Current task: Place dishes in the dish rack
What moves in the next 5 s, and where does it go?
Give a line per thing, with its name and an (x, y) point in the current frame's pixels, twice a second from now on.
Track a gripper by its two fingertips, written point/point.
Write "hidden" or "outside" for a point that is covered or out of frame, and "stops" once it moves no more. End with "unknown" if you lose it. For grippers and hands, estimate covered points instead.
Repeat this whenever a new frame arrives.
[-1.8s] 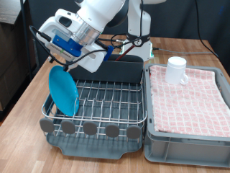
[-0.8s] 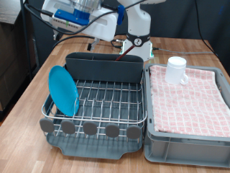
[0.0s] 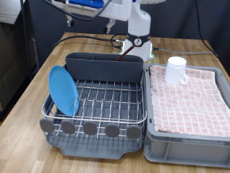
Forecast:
gripper: (73, 26)/(102, 32) (114, 32)/(143, 34) (130, 33)/(158, 36) (158, 29)/(184, 31) (187, 27)/(211, 28) (194, 26)/(218, 27) (193, 40)/(214, 40) (197, 56)/(215, 55) (196, 62)/(213, 60) (190, 67)/(206, 64) (184, 70)/(199, 67)

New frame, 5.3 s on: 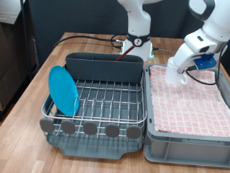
white mug: (176, 71) (176, 71) (176, 71) (176, 71) (176, 71) (176, 71) (176, 71) (176, 70) (177, 68) (178, 66) (179, 57)
gripper: (181, 72)/(197, 69) (179, 74)/(195, 70) (182, 74)/(197, 70) (182, 76)/(197, 72) (182, 77)/(197, 73) (180, 79)/(195, 74) (177, 79)/(193, 75) (181, 79)/(187, 77) (184, 78)/(185, 77) (185, 72)/(187, 72) (185, 62)/(187, 62)

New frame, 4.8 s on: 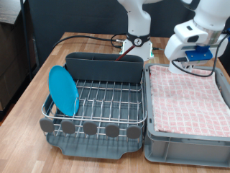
white mug: (180, 60) (177, 53) (170, 55) (163, 63) (158, 68) (154, 72) (152, 76) (151, 78) (147, 84) (145, 96) (142, 108)
gripper: (186, 67)/(188, 67) (183, 58)/(185, 59) (176, 60)/(178, 60) (167, 69)/(169, 69) (161, 68)/(163, 69) (157, 76)/(160, 77) (157, 80)/(159, 81) (154, 81)/(157, 82) (150, 87)/(153, 88) (146, 100)/(149, 100) (143, 112)/(146, 113)

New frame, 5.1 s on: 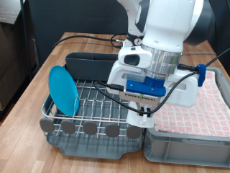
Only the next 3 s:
white mug: (141, 111) (139, 120) (136, 129) (134, 137) (133, 140) stops
gripper: (142, 115)/(145, 115) (140, 125)/(143, 125) (138, 130)/(141, 131) (136, 133)/(139, 133) (126, 129)/(150, 132) (123, 118)/(155, 123) (123, 107)/(157, 113)

